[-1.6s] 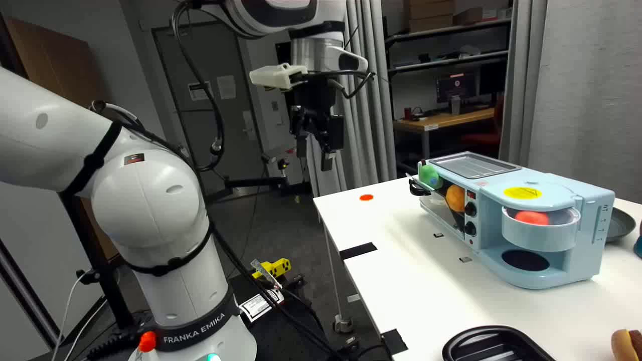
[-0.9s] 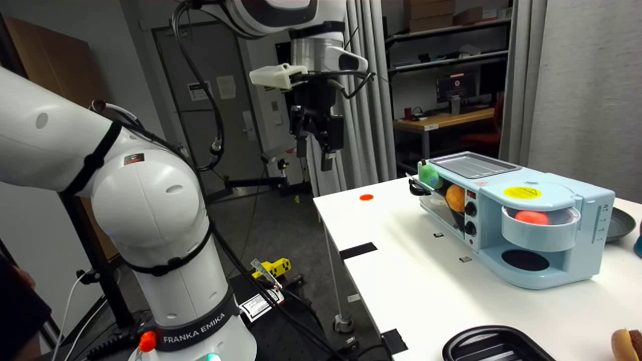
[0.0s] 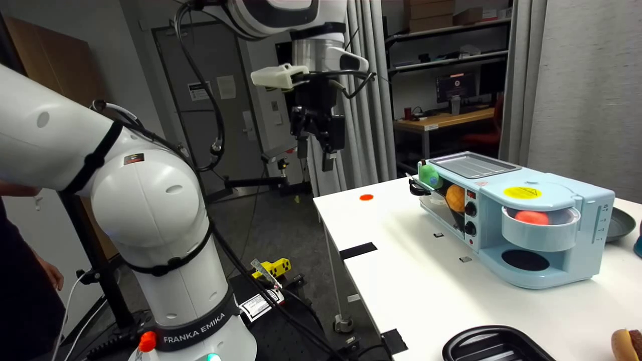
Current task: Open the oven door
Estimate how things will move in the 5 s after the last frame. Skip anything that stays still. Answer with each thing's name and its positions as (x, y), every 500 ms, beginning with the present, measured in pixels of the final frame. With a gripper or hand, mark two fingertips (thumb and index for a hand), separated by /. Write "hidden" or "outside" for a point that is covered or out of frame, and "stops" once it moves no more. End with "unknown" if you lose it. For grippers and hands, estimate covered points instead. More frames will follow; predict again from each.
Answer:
white VR controller: hidden hidden hidden hidden (2, 137) (18, 145) (52, 150) (75, 160) (83, 167) (89, 170) (98, 175)
human hand on the right: (45, 163)/(59, 170) (62, 156)/(77, 163) (79, 149)/(94, 156) (76, 140)/(93, 146) (7, 125)/(28, 130) (24, 138)/(44, 147) (60, 141)/(78, 152) (81, 149)/(97, 161) (87, 158)/(104, 167) (93, 163)/(110, 172) (100, 168)/(116, 178)
gripper: (328, 170)/(305, 159) (349, 164)/(324, 157) (381, 155)/(354, 150) (398, 149)/(371, 146) (398, 149)/(371, 146) (398, 156)/(371, 152) (407, 163)/(381, 156) (425, 165)/(400, 157) (435, 170)/(412, 160) (443, 175)/(422, 164) (449, 181)/(429, 170)

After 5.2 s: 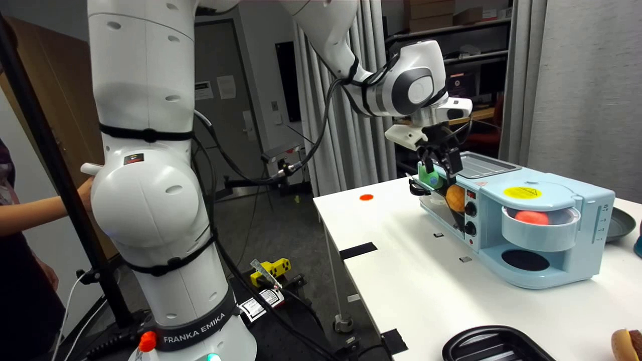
glass oven door with black handle: (435, 204) (435, 204) (435, 204) (435, 204) (434, 204) (427, 210) (422, 215) (419, 221) stops
green toy pear: (428, 175) (428, 175) (428, 176) (427, 177) (426, 182) (422, 196) (423, 201) stops
white VR controller: (101, 178) (102, 182) (104, 182) (107, 181) (99, 186) (94, 191) (90, 196) (88, 199) (88, 200) (85, 196) (82, 192)
human hand on the right: (103, 170)/(119, 180) (104, 175)/(120, 185) (106, 176)/(121, 186) (108, 176)/(123, 186) (100, 180)/(115, 190) (94, 187)/(109, 196) (90, 190)/(105, 201) (88, 194)/(104, 204) (88, 195)/(104, 206) (86, 190)/(103, 199) (83, 186)/(102, 193)
gripper: (452, 183)/(432, 173) (459, 187)/(438, 176) (457, 197)/(437, 185) (455, 201)/(435, 190) (450, 204)/(431, 193) (440, 216)/(422, 204) (436, 222)/(419, 210) (432, 231)/(415, 218) (430, 237)/(413, 224) stops

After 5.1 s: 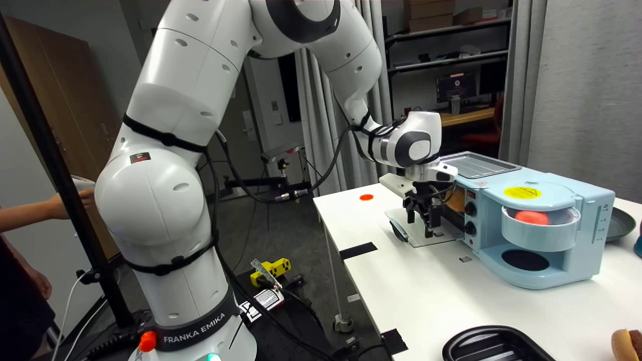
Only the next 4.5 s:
white VR controller: (81, 191) (73, 184) (61, 174) (41, 166) (21, 157) (5, 147) hidden hidden hidden hidden
human hand on the left: (51, 288)/(46, 300) (53, 287)/(48, 299) (55, 285)/(50, 297) (56, 283)/(51, 295) (57, 280)/(52, 292) (59, 278)/(54, 290) (60, 278)/(55, 290) (59, 280)/(54, 292) (50, 289)/(41, 304) outside
human hand on the right: (82, 185)/(101, 192) (75, 178)/(98, 183) (65, 168)/(92, 173) (45, 158)/(71, 163) (26, 148)/(50, 152) (8, 135)/(28, 140) outside outside outside outside
gripper: (428, 236)/(412, 223) (425, 235)/(409, 222) (417, 227)/(401, 215) (417, 220)/(401, 208) (409, 212)/(392, 202) (402, 204)/(384, 194) (399, 192)/(379, 185) stops

